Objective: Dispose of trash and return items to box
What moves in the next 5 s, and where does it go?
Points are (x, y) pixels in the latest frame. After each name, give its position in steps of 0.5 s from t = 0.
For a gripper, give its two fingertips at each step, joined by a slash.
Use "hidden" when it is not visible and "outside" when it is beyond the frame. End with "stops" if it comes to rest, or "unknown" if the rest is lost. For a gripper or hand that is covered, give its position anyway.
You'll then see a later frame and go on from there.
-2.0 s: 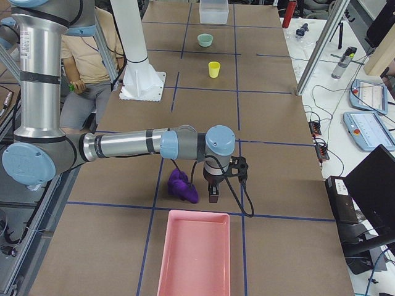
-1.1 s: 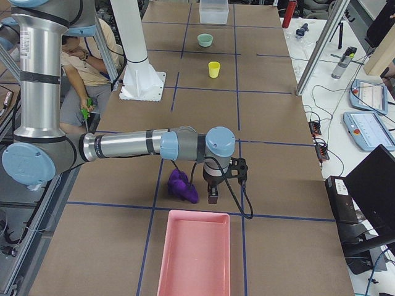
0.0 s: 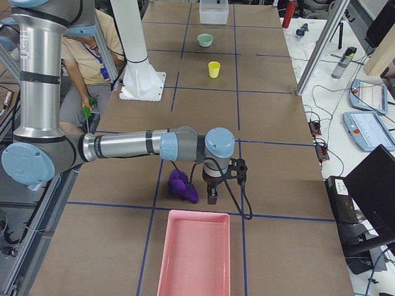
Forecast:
yellow cup: (214, 70) (214, 70) (214, 70) (214, 70) (214, 70) (214, 70) (213, 69) (215, 61) (221, 43) (227, 25) (226, 13)
robot's left gripper: (222, 2)/(218, 7) (218, 24)/(216, 27) (210, 43)/(210, 47) (210, 55)/(211, 61) (211, 58)/(211, 65) (212, 61)/(212, 68) (213, 65)/(213, 71) (211, 70)/(211, 70) (221, 52)/(221, 52) (229, 26)/(229, 26) (229, 7)/(228, 8)

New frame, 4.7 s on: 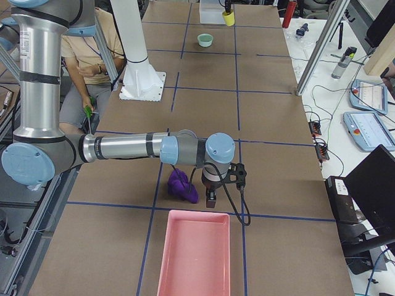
yellow cup: (229, 18) (224, 10) (219, 1) (216, 5) (212, 8) (211, 11) stops
robot's left gripper: (229, 20)/(229, 20) (228, 0)/(227, 0) outside/(218, 0) (214, 8)/(214, 8) (211, 13)/(211, 13) (211, 13)/(210, 14) (217, 4)/(214, 8) outside outside outside outside
robot's right gripper: (210, 182)/(209, 204) (210, 181)/(210, 203) (210, 179)/(210, 200) (210, 179)/(210, 200) (210, 179)/(209, 200) (210, 177)/(210, 199) (211, 172)/(212, 193) (200, 161)/(199, 181) (183, 168)/(179, 186) (183, 179)/(180, 191) (186, 176)/(186, 177)

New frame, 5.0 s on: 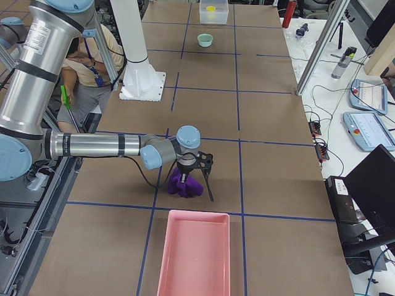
mint green bowl: (205, 40) (205, 40) (205, 40) (205, 40) (205, 40) (205, 40) (204, 39) (203, 39) (203, 38) (207, 25) (214, 8)
purple cloth: (184, 184) (194, 214) (204, 242) (200, 253) (196, 264) (191, 275) stops
robot's left gripper: outside outside/(224, 1) (224, 4)/(223, 7) (220, 16)/(220, 19) (214, 26)/(212, 31) (206, 34)/(204, 38) (204, 38)/(202, 42) (203, 41)/(203, 42) (203, 40)/(203, 40) (212, 21)/(212, 21) outside
robot's right gripper: (185, 178)/(185, 178) (195, 174)/(195, 174) (203, 229)/(203, 230) (192, 266)/(193, 268) (199, 237)/(200, 260) (211, 222)/(213, 247) (211, 221)/(213, 246) (210, 221)/(211, 246) (210, 221)/(211, 246) (210, 220)/(211, 245) (213, 215)/(215, 240)

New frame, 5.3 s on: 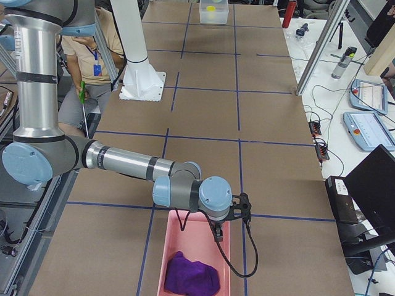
robot's left gripper: outside outside outside outside outside outside outside outside stops
robot's right gripper: (216, 209)/(218, 234) (217, 207)/(219, 231) (217, 206)/(219, 230) (219, 204)/(221, 228) (222, 187)/(224, 211) (223, 181)/(224, 204) (224, 178)/(226, 201) (224, 176)/(225, 198) (223, 171)/(225, 192) stops

